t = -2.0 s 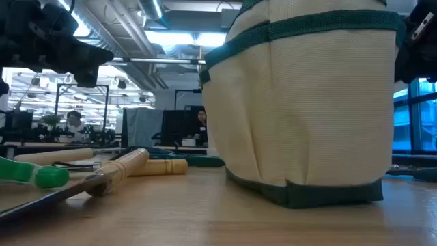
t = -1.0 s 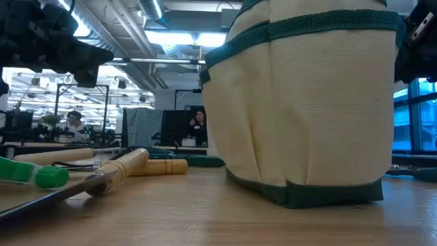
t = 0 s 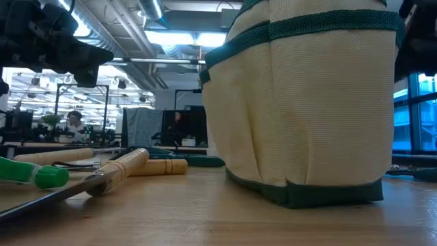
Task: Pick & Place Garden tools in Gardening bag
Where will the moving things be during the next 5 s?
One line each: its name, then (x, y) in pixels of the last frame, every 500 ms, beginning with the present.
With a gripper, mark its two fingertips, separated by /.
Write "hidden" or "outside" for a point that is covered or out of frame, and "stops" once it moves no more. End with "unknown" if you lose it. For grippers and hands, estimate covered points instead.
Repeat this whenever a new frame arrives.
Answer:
dark-handled garden tool: (414, 174) (414, 174) (414, 174) (414, 174) (414, 174) (414, 174) (414, 174) (414, 173) (413, 173) (413, 173) (412, 158)
robot's left gripper: (112, 57)/(112, 57) outside outside outside outside stops
robot's right gripper: (341, 48)/(341, 48) (350, 6)/(350, 6) outside outside/(334, 1) outside outside outside outside outside outside outside

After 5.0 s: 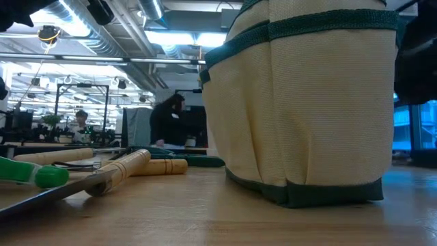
robot's right gripper: outside (407, 44)/(413, 46) (361, 4)/(365, 8) outside outside outside outside outside outside (319, 11)/(327, 13) (321, 15)/(330, 17)

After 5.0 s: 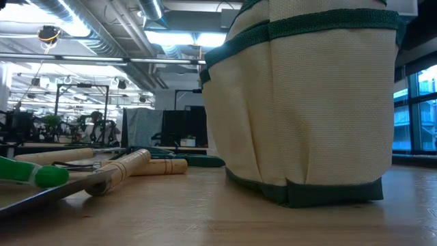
canvas gardening bag with green trim: (303, 100) (303, 100) (302, 100) (299, 99) (297, 99) (291, 99) (280, 99) (260, 99) (262, 100) (244, 98) (237, 98)
wooden-handled hand rake: (126, 167) (126, 167) (126, 167) (126, 167) (126, 167) (126, 167) (126, 167) (117, 167) (111, 167) stops
robot's right gripper: (321, 15)/(330, 17) (309, 6)/(319, 9) (313, 18)/(323, 20) (310, 34)/(318, 35) (318, 56)/(326, 56) (311, 79)/(319, 78) (282, 95)/(290, 95) (255, 92)/(263, 93) (279, 95)/(287, 95) (240, 90)/(249, 92) (243, 119)/(253, 121)

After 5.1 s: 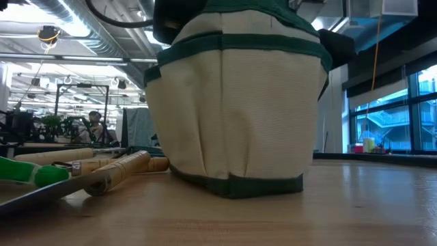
robot's right gripper: (247, 120)/(256, 121) (244, 119)/(260, 121) (222, 106)/(259, 112) (226, 81)/(260, 88) (214, 76)/(266, 88) (183, 11)/(230, 40) (194, 2)/(240, 31) (209, 56)/(237, 66) (190, 64)/(216, 75) (206, 62)/(232, 72) (188, 54)/(215, 67)

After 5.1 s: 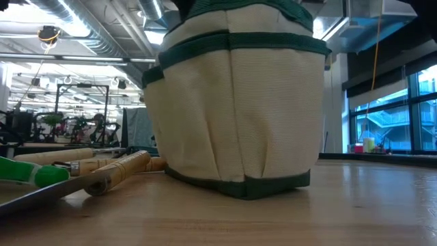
robot's left gripper: outside outside outside outside outside outside outside outside (175, 2)/(175, 2) (187, 18)/(187, 18) (187, 64)/(187, 64)
robot's right gripper: (187, 53)/(217, 68) (175, 50)/(231, 76) (169, 46)/(234, 75) (141, 24)/(210, 67) (135, 8)/(203, 58) outside outside outside outside outside outside

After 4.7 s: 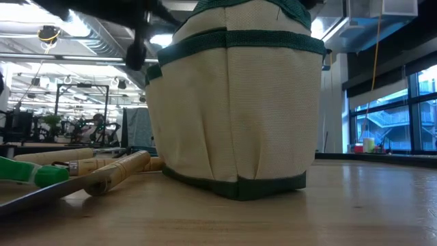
green pruning shears: (161, 156) (161, 156) (161, 156) (161, 156) (160, 155) (159, 155) (157, 155) (157, 155) (156, 153) (152, 141) (154, 97)
robot's left gripper: (191, 33)/(191, 33) (174, 86)/(174, 86) (158, 118)/(160, 113) (151, 134)/(156, 121) (154, 147)/(160, 129) (152, 159)/(157, 140) (165, 155)/(170, 138) (166, 155)/(170, 139) (167, 163)/(169, 156) (166, 152)/(167, 149) (179, 78)/(180, 75)

